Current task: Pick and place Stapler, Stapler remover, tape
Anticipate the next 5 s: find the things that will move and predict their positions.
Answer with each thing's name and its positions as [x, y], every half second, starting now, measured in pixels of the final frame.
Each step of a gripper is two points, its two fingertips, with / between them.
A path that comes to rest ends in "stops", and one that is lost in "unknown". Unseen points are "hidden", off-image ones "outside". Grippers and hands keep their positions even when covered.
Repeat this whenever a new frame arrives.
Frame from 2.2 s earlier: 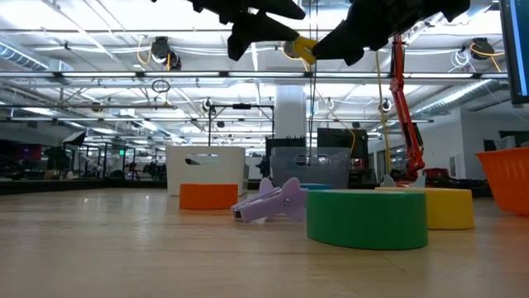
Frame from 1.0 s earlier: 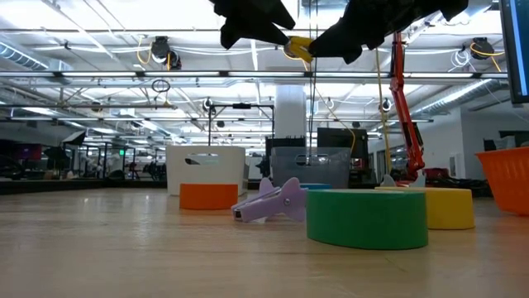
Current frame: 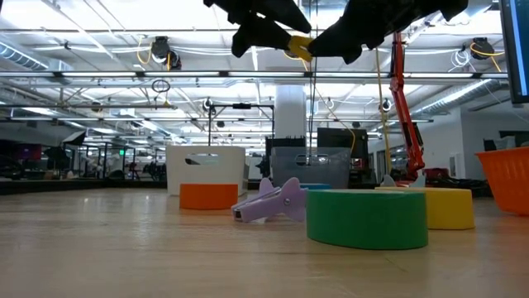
yellow staple remover: [301, 47] [296, 54] [290, 61] [281, 73] [256, 108] [234, 138] hidden hidden hidden hidden hidden
robot's left gripper: [302, 47]/[311, 30] [304, 45]/[308, 37] [303, 46]/[307, 39] [273, 75]/[277, 69] [236, 103]/[241, 101] [236, 141]/[241, 140] [232, 160]/[238, 159] [232, 170]/[237, 170] [234, 169]/[240, 168] [232, 170]/[242, 169] [247, 107]/[256, 101]
robot's right gripper: [311, 48]/[309, 52] [311, 48]/[309, 52] [311, 47]/[309, 52] [313, 48]/[311, 55] [330, 47]/[327, 56] [333, 53]/[331, 61] stops

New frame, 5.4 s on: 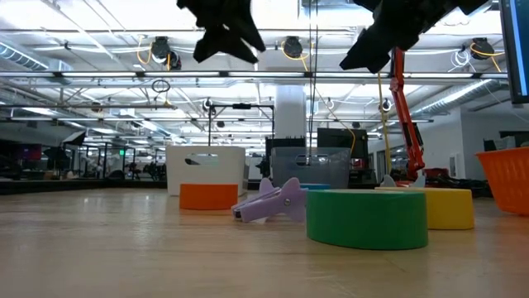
robot's left gripper: [258, 62]/[265, 51] [258, 36]/[264, 19] [261, 40]/[265, 20] [204, 50]/[203, 29] [192, 48]/[190, 28] [192, 47]/[190, 27] [192, 49]/[190, 28] [193, 49]/[191, 29] [193, 52]/[191, 32] [195, 57]/[194, 38] [199, 61]/[199, 44]
robot's right gripper: [348, 56]/[343, 66] [364, 49]/[353, 61] [367, 71]/[351, 83] [340, 132]/[325, 137] [363, 180]/[345, 182] [369, 188]/[349, 188] [367, 197]/[347, 197] [358, 199]/[340, 197] [363, 195]/[344, 194] [354, 192]/[335, 190] [353, 191]/[333, 189]

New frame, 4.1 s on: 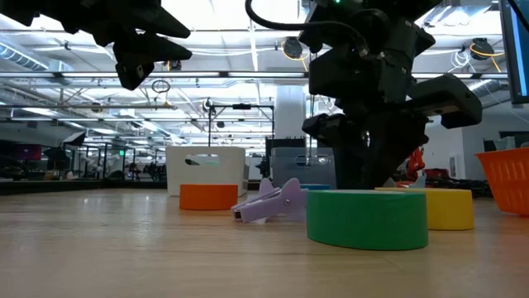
small blue stapler: hidden hidden hidden hidden hidden hidden hidden [315, 118] [285, 75] [260, 38] [255, 29]
robot's left gripper: [193, 53]/[192, 34] [196, 58]/[196, 40] [199, 61]/[199, 44] [199, 61]/[199, 44] [198, 62]/[198, 45] [198, 62]/[198, 45] [198, 62]/[199, 45] [205, 45]/[205, 25] [212, 19]/outside [216, 16]/outside [228, 27]/[229, 5]
robot's right gripper: [362, 194]/[344, 193] [354, 192]/[335, 190] [352, 190]/[332, 188] [360, 203]/[338, 201] [356, 203]/[336, 201] [356, 204]/[342, 203] [350, 204]/[341, 203] [338, 164]/[332, 164] [289, 65]/[287, 66] [265, 39]/[265, 38] [263, 34]/[262, 33]

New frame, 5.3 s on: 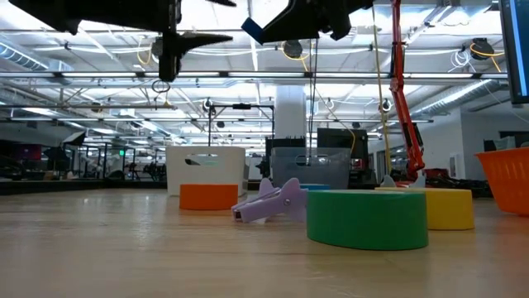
small blue stapler: [255, 31] [262, 46] [268, 55] [269, 52] [267, 53] [266, 53] [265, 54] [265, 56] [264, 60] [256, 77] hidden
robot's left gripper: [234, 34]/[237, 2] [252, 38]/[257, 10] [259, 52]/[266, 29] [259, 57]/[266, 32] [260, 59]/[267, 34] [266, 63]/[273, 38] [269, 64]/[275, 45] [270, 60]/[274, 51] [270, 62]/[273, 53] [264, 75]/[268, 67] [234, 118]/[239, 113]
robot's right gripper: [262, 36]/[262, 35] [270, 52]/[270, 50] [275, 58]/[275, 57] [276, 57]/[276, 55] [274, 56]/[274, 54] [273, 57]/[273, 56] [273, 58]/[273, 56] [273, 58]/[273, 57] [274, 59]/[273, 56] [280, 65]/[281, 58] [317, 66]/[317, 60]

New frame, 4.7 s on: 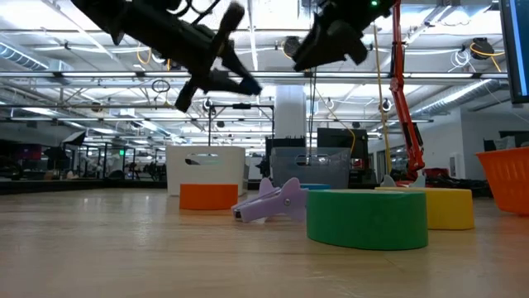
robot's left gripper: [254, 91]/[258, 84] [228, 127]/[234, 123] [235, 150]/[241, 149] [227, 155]/[233, 153] [232, 161]/[239, 159] [233, 163]/[241, 161] [233, 165]/[242, 161] [226, 157]/[241, 151] [232, 93]/[243, 80] [228, 77]/[239, 63] [215, 93]/[223, 75]
robot's right gripper: [297, 67]/[297, 59] [326, 70]/[326, 66] [330, 74]/[330, 70] [329, 74]/[329, 70] [329, 74]/[329, 70] [329, 73]/[329, 69] [326, 70]/[327, 66] [324, 66]/[324, 62] [338, 76]/[336, 72] [364, 69]/[356, 74] [349, 85]/[338, 89]

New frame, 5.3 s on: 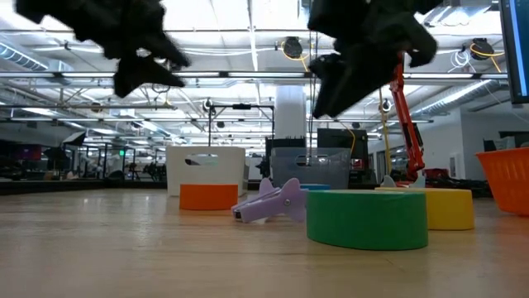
blue tape roll: [308, 195] [308, 195] [306, 151] [305, 108] [292, 75] [297, 120] [310, 158] [313, 160] [317, 161] [321, 164] hidden
robot's left gripper: [186, 85]/[191, 66] [153, 69]/[153, 49] stops
robot's right gripper: [329, 113]/[317, 115] [323, 170]/[310, 168] [325, 196]/[316, 193] [322, 162]/[319, 162] [285, 44]/[285, 45] [285, 123]/[285, 124] [303, 155]/[304, 156] [310, 159]/[310, 159] [318, 163]/[318, 163] [318, 162]/[318, 163] [313, 147]/[313, 148]

